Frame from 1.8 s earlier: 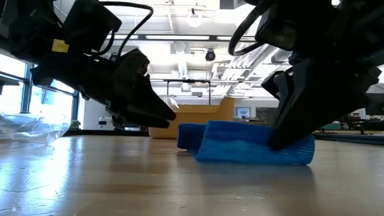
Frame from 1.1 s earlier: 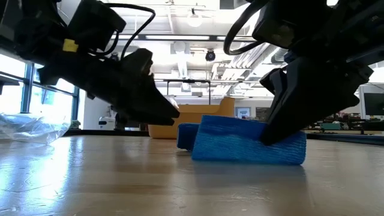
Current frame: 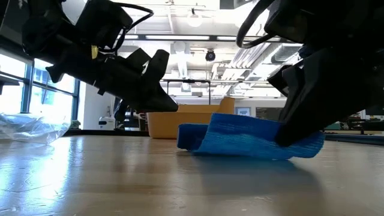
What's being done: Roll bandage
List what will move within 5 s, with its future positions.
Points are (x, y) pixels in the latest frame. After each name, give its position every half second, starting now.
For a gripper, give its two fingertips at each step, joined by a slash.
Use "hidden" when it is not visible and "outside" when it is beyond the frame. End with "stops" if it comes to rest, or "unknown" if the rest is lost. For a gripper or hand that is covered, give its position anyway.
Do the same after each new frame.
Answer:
blue bandage roll: (245, 137) (248, 140) (257, 134) (269, 129) (282, 128) hidden hidden (271, 88) (280, 102) (308, 115) (330, 125)
robot's left gripper: (177, 108)/(177, 108) (190, 98)/(191, 98) (216, 101)/(220, 97) (215, 136)/(221, 136) (214, 138)/(220, 135) (208, 138)/(215, 135) (222, 90)/(228, 84) (199, 45)/(204, 38) (200, 76)/(206, 72) (273, 108)/(281, 101) (270, 102)/(276, 101)
robot's right gripper: (273, 141)/(273, 141) (282, 146)/(282, 146) (311, 130)/(311, 130) (315, 129)/(315, 129) outside outside outside outside (302, 31)/(302, 31) (360, 84)/(360, 84) outside

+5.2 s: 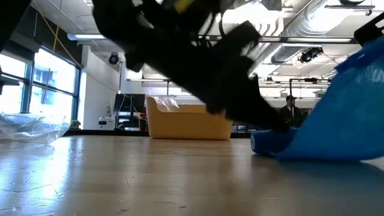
blue bandage roll: (330, 123) (333, 122) (324, 149) (319, 146) (317, 144) (325, 149) (324, 149) (325, 149) (324, 150) (322, 149) (319, 147)
robot's left gripper: (280, 124)/(287, 126) (273, 141)/(281, 139) (259, 152)/(267, 150) (264, 145)/(273, 143) (264, 138)/(273, 135) (263, 137)/(271, 135) (314, 92)/(317, 90) (340, 139)/(341, 138) (320, 146)/(320, 146) (302, 145)/(303, 145) (301, 144)/(302, 144)

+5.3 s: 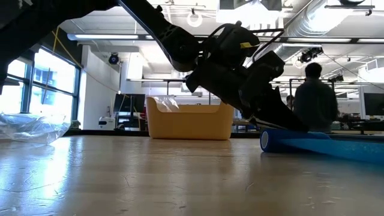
blue bandage roll: (317, 145) (317, 144) (318, 142) (320, 142) (322, 145) (323, 149) (323, 150) (322, 149) stops
robot's left gripper: (296, 146)/(297, 146) (297, 146)/(297, 146) (297, 146)/(298, 146) (300, 145)/(300, 145) (306, 142)/(306, 142) (307, 141)/(307, 141) (301, 143)/(302, 142) (308, 141)/(308, 140) (313, 137)/(313, 137) (311, 134)/(312, 134) (306, 115)/(306, 115)
robot's right gripper: outside outside outside outside outside (327, 128)/(325, 127) outside outside outside (318, 159)/(318, 159) (328, 168)/(328, 168)

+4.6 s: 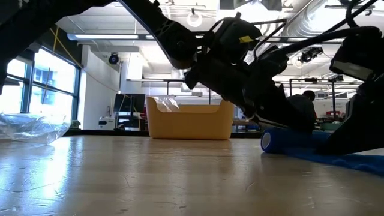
blue bandage roll: (318, 149) (320, 149) (318, 149) (343, 151) (353, 151) (345, 151) (345, 149) (333, 150) (322, 152) (319, 153) (323, 153)
robot's left gripper: (309, 131)/(309, 131) (312, 112)/(312, 111) (294, 138)/(294, 138) (272, 149)/(272, 149) (317, 110)/(317, 110) (313, 148)/(313, 148) (265, 161)/(265, 161) (300, 108)/(300, 108) (297, 147)/(297, 147) (265, 155)/(265, 155) (249, 157)/(249, 157)
robot's right gripper: (322, 165)/(322, 165) (328, 168)/(328, 168) (333, 168)/(333, 168) outside (366, 169)/(366, 169) (361, 166)/(361, 166) (380, 195)/(380, 195) (343, 170)/(343, 170) (314, 157)/(314, 157) (335, 178)/(335, 178) outside

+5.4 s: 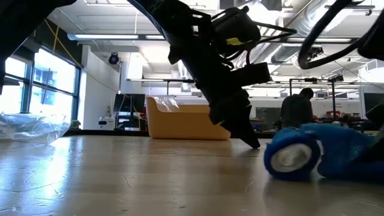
blue bandage roll: (327, 154) (329, 152) (327, 155) (301, 157) (298, 156) (295, 156) (292, 156) (286, 155) (280, 153) (279, 154) (274, 154)
robot's left gripper: (252, 151)/(252, 151) (288, 107)/(288, 107) (300, 149)/(300, 149) (262, 162)/(262, 162) (256, 164)/(256, 164) (255, 153)/(255, 153) (255, 154)/(255, 154) (252, 126)/(252, 126) (170, 112)/(170, 112) (181, 166)/(181, 166) (207, 147)/(207, 147)
robot's right gripper: (352, 176)/(352, 176) (323, 160)/(323, 160) (361, 173)/(361, 173) outside outside (381, 159)/(373, 159) (322, 125)/(312, 126) (292, 117)/(282, 125) (266, 133)/(257, 138) (256, 143)/(244, 149) (257, 144)/(251, 149)

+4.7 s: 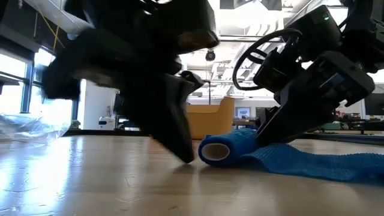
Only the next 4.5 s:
blue bandage roll: (278, 155) (271, 153) (270, 158) (269, 157) (268, 159) (268, 159) (267, 159) (267, 159) (267, 159) (271, 159)
robot's left gripper: (193, 159)/(193, 159) (196, 135)/(196, 135) (126, 132)/(126, 132) (141, 108)/(141, 108) (163, 118)/(165, 112) (178, 138)/(186, 124) (151, 153)/(162, 140) (160, 146)/(172, 131) (156, 150)/(170, 136) (174, 151)/(188, 136)
robot's right gripper: (256, 143)/(246, 150) (250, 144)/(249, 146) (243, 131)/(243, 131) (252, 126)/(252, 128) (261, 139)/(258, 147) (259, 138)/(256, 147) (259, 138)/(256, 146) (257, 137)/(254, 144) (254, 136)/(252, 142) (270, 137)/(267, 145)

